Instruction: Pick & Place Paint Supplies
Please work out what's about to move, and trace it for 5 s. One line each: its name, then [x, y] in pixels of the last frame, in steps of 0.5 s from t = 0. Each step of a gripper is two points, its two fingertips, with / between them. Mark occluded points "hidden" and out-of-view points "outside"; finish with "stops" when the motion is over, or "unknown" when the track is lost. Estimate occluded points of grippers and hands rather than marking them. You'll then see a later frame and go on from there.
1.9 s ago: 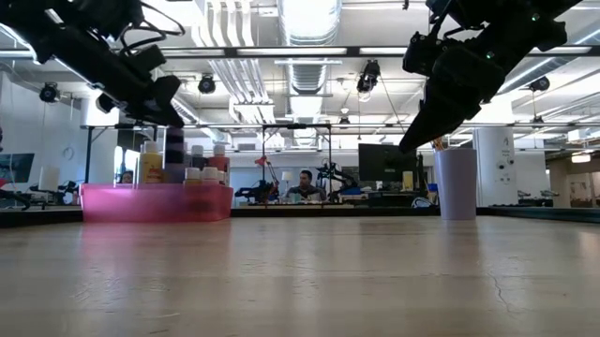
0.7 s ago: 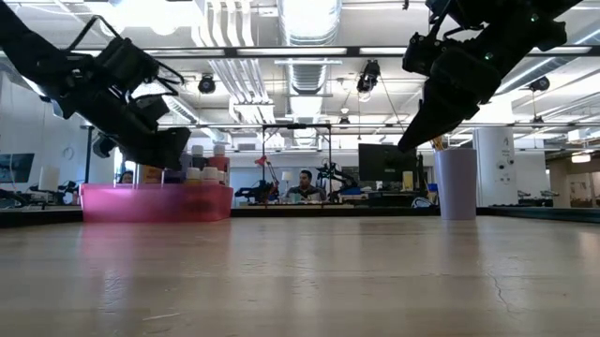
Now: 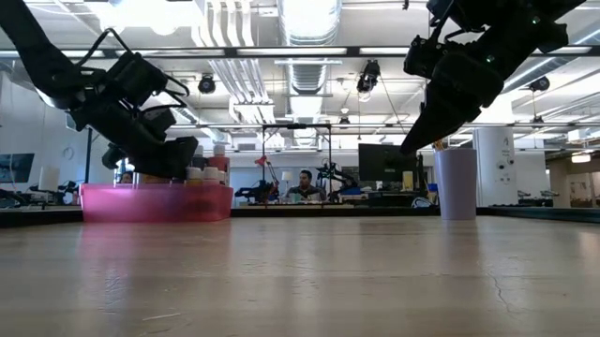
robot's left gripper: [175, 177]/[185, 177] [175, 179]/[185, 179] [171, 173]/[188, 175] [184, 142]/[199, 137] [220, 97]/[223, 81] [257, 87]/[258, 69] [267, 92]/[269, 75] stops
robot's right gripper: [401, 151]/[401, 154] [402, 151]/[402, 154] [402, 151]/[402, 155] [402, 151]/[402, 155] [407, 153]/[406, 155] [516, 103]/[515, 106] outside outside outside outside outside

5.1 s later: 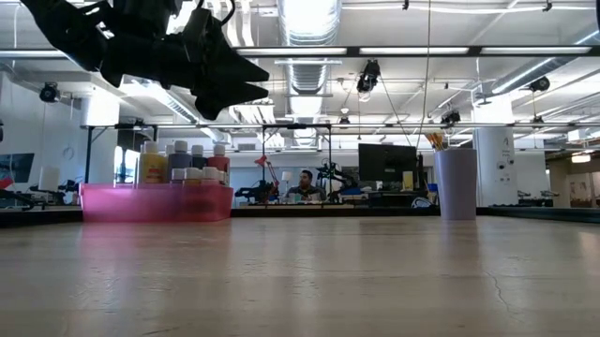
orange paint bottle: hidden hidden [559, 140] [435, 128] [381, 151] [356, 181] [363, 188] stops
robot's left gripper: [267, 94]/[268, 78] [267, 94]/[268, 78] [266, 95]/[268, 78] [266, 95]/[268, 79] [265, 98]/[267, 83] [264, 101]/[266, 86] [264, 102]/[266, 87] [264, 102]/[266, 86] [263, 106]/[264, 92] [283, 121]/[282, 109] [321, 136]/[320, 126]
robot's right gripper: outside outside [572, 107]/[564, 117] [437, 99]/[430, 110] [385, 130]/[377, 136] [359, 151]/[352, 154] [363, 157]/[356, 161] [365, 156]/[354, 164] [393, 132]/[387, 140] [429, 131]/[428, 138] [437, 143]/[435, 149]

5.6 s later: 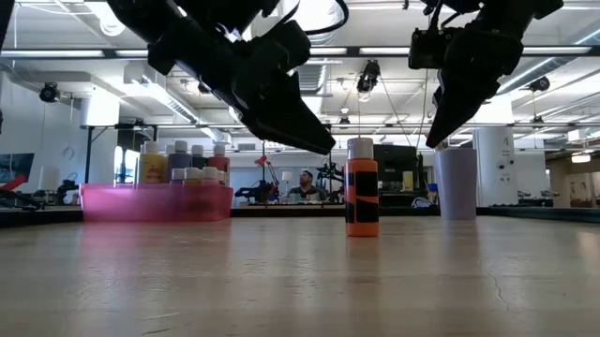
robot's left gripper: [325, 148]/[329, 142] [350, 156]/[358, 151] [353, 153]/[362, 148] [354, 153]/[363, 146] [356, 155]/[365, 148] [358, 161]/[364, 157] [360, 158]/[365, 154] [355, 159]/[363, 153] [360, 149]/[368, 141] [365, 150]/[373, 142] [365, 149]/[373, 142]

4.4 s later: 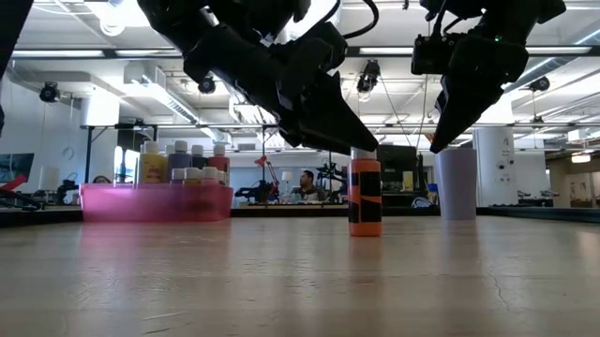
orange paint bottle: [365, 188] [365, 188] [364, 188] [357, 185] [317, 163] [248, 129] [205, 140] [161, 151] [149, 168] [156, 180] [160, 189]
robot's left gripper: [364, 150]/[373, 142] [365, 149]/[373, 141] [364, 152]/[371, 145] [366, 156]/[371, 152] [326, 132]/[331, 128] [251, 97]/[257, 95] [189, 101]/[196, 100] [160, 124]/[169, 124] [145, 142]/[155, 143] [151, 155]/[161, 155] [155, 168]/[164, 168]

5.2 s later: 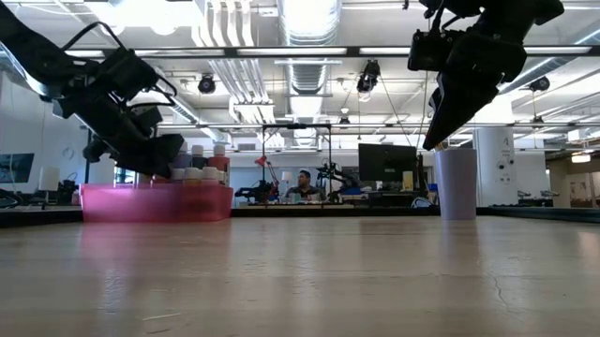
robot's left gripper: [157, 173]/[167, 174] [159, 176]/[171, 177] [159, 176]/[174, 176] [168, 157]/[182, 158] [191, 120]/[203, 116] [220, 94]/[228, 85] [241, 105]/[249, 97] [251, 118]/[258, 112] [252, 117]/[259, 111] [257, 109]/[264, 102] [257, 109]/[264, 102]
robot's right gripper: [429, 145]/[426, 150] [429, 145]/[426, 150] [429, 145]/[426, 150] [429, 145]/[426, 150] [442, 143]/[438, 148] [501, 109]/[497, 114] outside outside outside outside outside

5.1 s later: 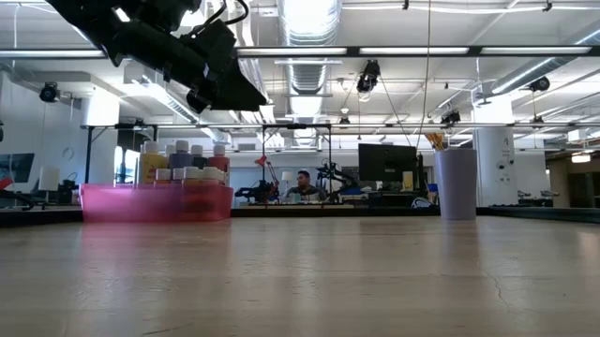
pinkish-red paint bottle: hidden hidden hidden hidden hidden hidden hidden hidden hidden [381, 148] [363, 157]
robot's left gripper: [257, 109]/[264, 102] [258, 108]/[265, 101] [258, 108]/[265, 101] [258, 108]/[265, 102] [258, 109]/[264, 102] [257, 109]/[264, 103] [257, 109]/[264, 103] [255, 113]/[262, 107] [251, 117]/[258, 112] [250, 119]/[256, 114] [236, 112]/[242, 107]
robot's right gripper: outside outside outside outside outside outside outside outside outside/[589, 144] [433, 121]/[427, 129] [358, 134]/[352, 139]

